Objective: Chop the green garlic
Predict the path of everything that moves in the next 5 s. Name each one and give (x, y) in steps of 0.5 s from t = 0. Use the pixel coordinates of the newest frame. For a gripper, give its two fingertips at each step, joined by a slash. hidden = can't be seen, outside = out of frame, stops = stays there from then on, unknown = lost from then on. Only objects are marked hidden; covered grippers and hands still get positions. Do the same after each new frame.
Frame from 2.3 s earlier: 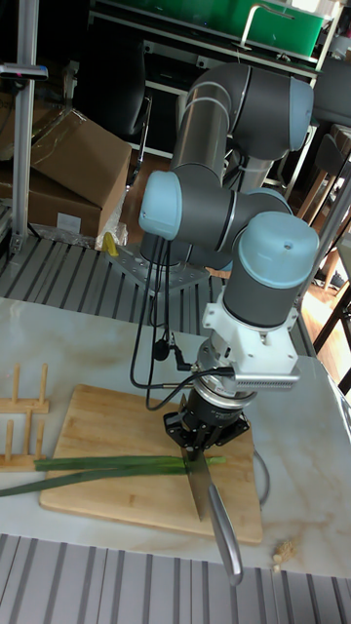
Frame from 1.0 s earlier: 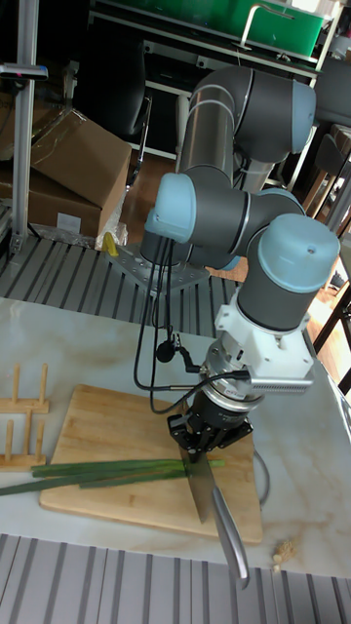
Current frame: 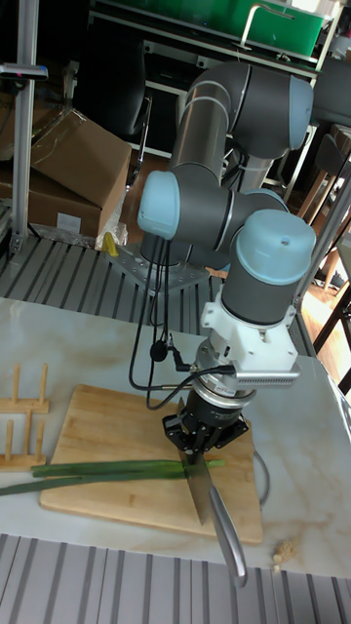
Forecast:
steel cleaver: (205, 486) (205, 490) (205, 493) (204, 494) (203, 493) (203, 487) (203, 481) (202, 478) (203, 480) (203, 481) (204, 484)
green garlic stalk: (115, 474) (115, 476) (114, 478) (114, 478) (114, 477) (113, 471) (112, 464) (111, 461) (112, 462) (112, 463) (113, 466)
short green garlic leaf: (134, 476) (134, 479) (133, 481) (133, 481) (133, 481) (133, 480) (133, 480) (133, 478) (133, 473) (133, 469) (134, 469)
black two-finger gripper: (190, 463)/(194, 462) (190, 466)/(193, 465) (189, 469)/(193, 468) (188, 470)/(192, 469) (188, 469)/(191, 468) (188, 463)/(192, 462) (188, 457)/(192, 456) (188, 454)/(192, 453) (188, 455)/(192, 455) (188, 457)/(192, 456) (189, 460)/(192, 459)

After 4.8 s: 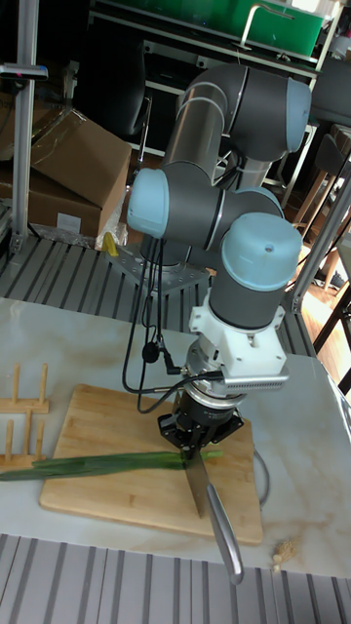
steel cleaver: (203, 483) (206, 487) (209, 491) (210, 493) (209, 492) (207, 486) (205, 482) (204, 480) (203, 480) (206, 484) (209, 489)
green garlic stalk: (112, 463) (114, 470) (116, 476) (116, 479) (116, 478) (114, 473) (112, 469) (110, 467) (109, 466) (111, 469) (114, 473)
short green garlic leaf: (133, 467) (134, 472) (136, 478) (136, 481) (135, 479) (134, 475) (133, 475) (133, 481) (133, 487) (135, 492) (138, 497)
black two-finger gripper: (188, 458)/(191, 457) (190, 463)/(194, 462) (193, 467)/(196, 467) (193, 470)/(197, 469) (192, 468)/(196, 467) (190, 462)/(194, 461) (189, 458)/(193, 458) (188, 457)/(192, 456) (187, 457)/(191, 456) (189, 461)/(193, 461) (192, 466)/(196, 466)

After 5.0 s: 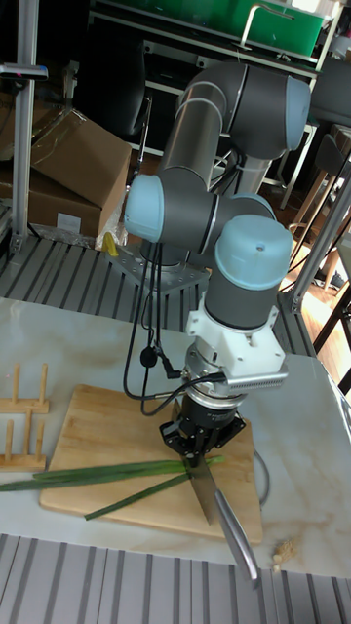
steel cleaver: (209, 489) (206, 484) (203, 482) (202, 484) (202, 486) (201, 488) (200, 488) (200, 489) (199, 490) (202, 488) (206, 487)
green garlic stalk: (114, 473) (107, 472) (102, 471) stops
short green garlic leaf: (138, 497) (135, 495) (132, 494) (131, 495) (129, 496) (128, 496) (128, 496) (128, 496) (128, 495) (131, 497) (134, 499)
black two-finger gripper: (192, 466)/(196, 466) (189, 460)/(193, 460) (187, 458)/(191, 457) (186, 460)/(190, 459) (186, 462)/(190, 461) (185, 464)/(189, 463) (185, 464)/(189, 464) (184, 465)/(188, 464) (183, 466)/(187, 466) (186, 465)/(189, 464) (188, 463)/(192, 463)

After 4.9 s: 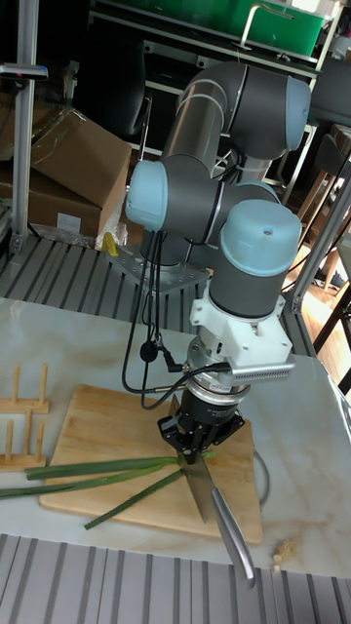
steel cleaver: (206, 486) (206, 489) (204, 488) (202, 487) (200, 486) (199, 484) (199, 482) (200, 482) (200, 486) (200, 490) (203, 492)
green garlic stalk: (102, 472) (102, 473) (100, 473) (97, 473) (94, 473) stops
short green garlic leaf: (134, 500) (134, 499) (132, 497) (129, 495) (126, 493) (124, 491) (122, 488) stops
black two-finger gripper: (188, 463)/(192, 462) (189, 466)/(192, 465) (187, 465)/(190, 465) (184, 465)/(188, 464) (181, 464)/(185, 463) (181, 462)/(185, 462) (181, 461)/(185, 460) (181, 461)/(185, 460) (181, 465)/(185, 464) (181, 468)/(184, 468) (183, 471)/(187, 470)

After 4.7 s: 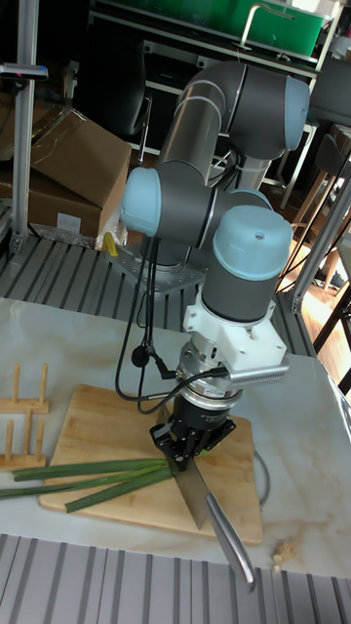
steel cleaver: (200, 491) (205, 493) (211, 495) (211, 495) (210, 495) (209, 494) (203, 495) (198, 495) (198, 493) stops
black two-finger gripper: (180, 470)/(184, 469) (185, 471)/(189, 471) (190, 473)/(194, 472) (191, 473)/(195, 472) (190, 472)/(194, 472) (189, 472)/(193, 471) (184, 472)/(188, 472) (180, 472)/(183, 472) (181, 471)/(185, 471) (182, 470)/(186, 469) (184, 471)/(188, 471)

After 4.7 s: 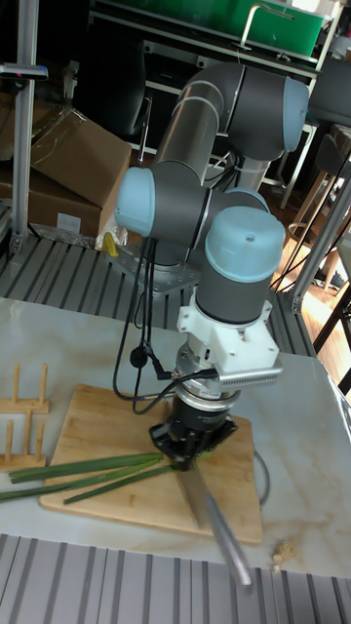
steel cleaver: (200, 490) (202, 494) (204, 497) (206, 500) (207, 499) (208, 499) (208, 500) (208, 501) (208, 502) (207, 501) (204, 496)
black two-finger gripper: (183, 469)/(186, 469) (185, 472)/(188, 472) (187, 475)/(190, 475) (188, 477)/(192, 477) (189, 477)/(192, 476) (189, 477)/(193, 477) (189, 479)/(193, 478) (189, 480)/(193, 479) (189, 481)/(193, 481) (188, 480)/(192, 479) (186, 474)/(190, 473)

